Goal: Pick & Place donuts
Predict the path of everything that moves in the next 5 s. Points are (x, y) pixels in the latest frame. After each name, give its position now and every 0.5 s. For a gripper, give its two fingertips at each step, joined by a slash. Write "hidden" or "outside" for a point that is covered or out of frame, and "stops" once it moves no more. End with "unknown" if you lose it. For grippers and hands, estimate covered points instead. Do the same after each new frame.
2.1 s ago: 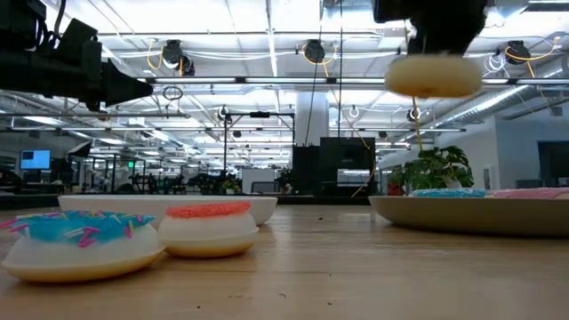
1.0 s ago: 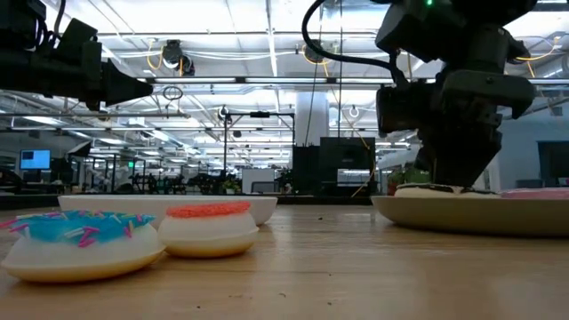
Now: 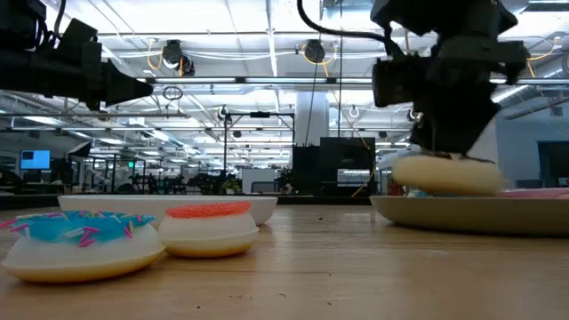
chocolate-glazed striped donut: (448, 174) (433, 181) (438, 188) stops
robot's left gripper: (154, 90)/(155, 88) (154, 90)/(155, 88) (154, 90)/(155, 88) (154, 89)/(155, 88) (154, 90)/(155, 88) (155, 83)/(156, 81) (158, 72)/(158, 70) (183, 11)/(183, 10) (133, 46)/(132, 45) (34, 76)/(30, 74) outside
robot's right gripper: (436, 177)/(431, 183) (424, 172)/(421, 179) (418, 155)/(416, 168) (419, 83)/(418, 84) outside (453, 47)/(453, 47) (466, 53)/(466, 53) (451, 50)/(451, 50) (462, 8)/(462, 8) (460, 18)/(460, 18) (470, 28)/(470, 28)

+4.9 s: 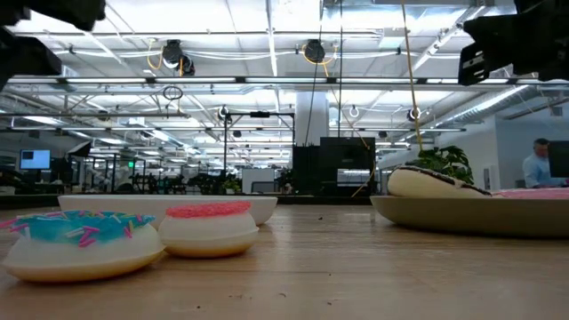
chocolate sprinkle donut: hidden hidden hidden hidden hidden hidden hidden hidden (198, 92) (194, 122) (187, 163)
robot's left gripper: outside outside outside outside outside outside outside (130, 57)/(130, 55) (205, 95)/(206, 94) (191, 147)/(192, 146) (193, 175)/(194, 174)
robot's right gripper: (467, 29)/(467, 29) (470, 40)/(470, 40) (470, 38)/(470, 38) (469, 38)/(469, 38) (469, 37)/(469, 37) (469, 34)/(469, 34) (469, 35)/(469, 35) (468, 35)/(468, 35) (461, 39)/(461, 39) stops

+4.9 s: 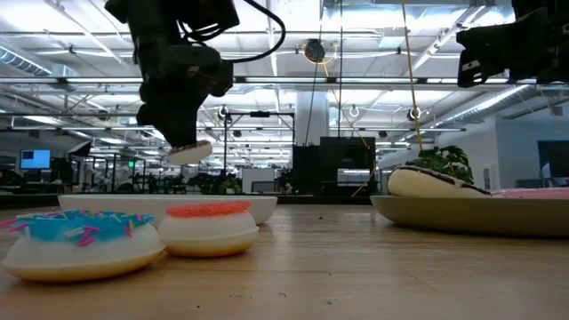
chocolate sprinkle donut: (190, 152) (187, 189) (196, 185) (199, 174) (193, 173) (188, 172) (187, 167) (188, 158) (189, 150) (200, 161) (213, 166)
robot's left gripper: (194, 164)/(195, 163) (191, 206)/(192, 206) (203, 194)/(206, 193) (198, 184)/(195, 184) (192, 183)/(191, 182) (193, 184)/(192, 180) (192, 183)/(190, 179) (187, 180)/(190, 175) (191, 162)/(196, 157) (201, 162)/(208, 155) (208, 179)/(219, 174)
robot's right gripper: (461, 39)/(461, 39) (460, 42)/(460, 42) (459, 47)/(459, 47) (460, 48)/(459, 48) (460, 48)/(460, 48) (458, 54)/(458, 54) (423, 44)/(423, 44) (322, 51)/(322, 51) (269, 82)/(269, 82) (247, 112)/(247, 112) (250, 126)/(250, 126)

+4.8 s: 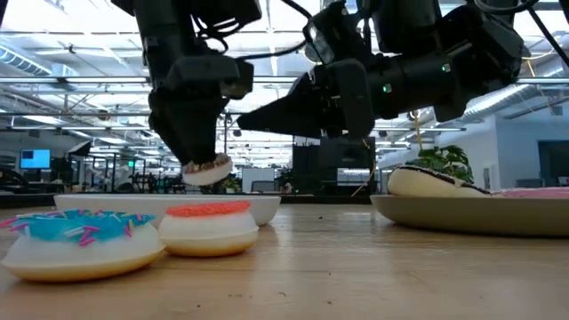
chocolate sprinkle donut: (207, 170) (222, 161) hidden hidden hidden hidden hidden hidden hidden hidden hidden
robot's left gripper: (203, 180)/(212, 177) (223, 174)/(235, 165) (222, 174)/(234, 165) (212, 161)/(215, 157) (201, 38)/(202, 17) outside outside outside (33, 85)/outside (13, 125)/outside outside
robot's right gripper: (248, 122)/(248, 122) (250, 131)/(250, 131) (246, 162)/(246, 162) (256, 118)/(256, 118) (401, 17)/(401, 17) (453, 10)/(453, 10) outside (469, 4)/(469, 4) (467, 9)/(467, 10) stops

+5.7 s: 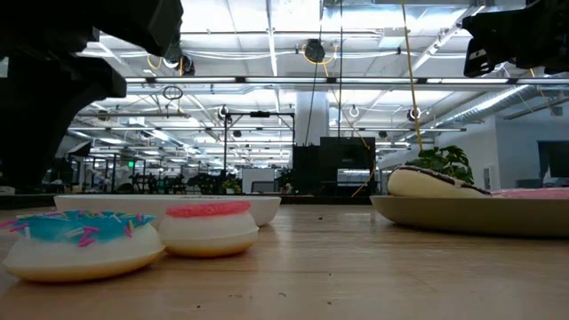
white frosted donut: hidden hidden hidden hidden hidden hidden hidden (152, 102) (120, 179) (113, 200) (112, 204)
robot's left gripper: (16, 196)/outside outside outside outside outside outside (179, 6)/(179, 5) (144, 125)/(143, 125) (122, 195)/(121, 196) (134, 197)/(109, 201) (174, 97)/(154, 83)

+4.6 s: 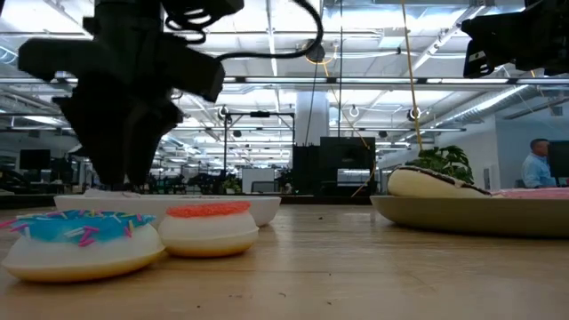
robot's left gripper: (138, 190)/(112, 192) (181, 74)/(164, 59) (198, 19)/(197, 17) outside (170, 65)/(124, 11) (119, 133)/(19, 95) (114, 207)/outside (107, 254)/outside (61, 318)/outside (12, 96)/(7, 95) outside

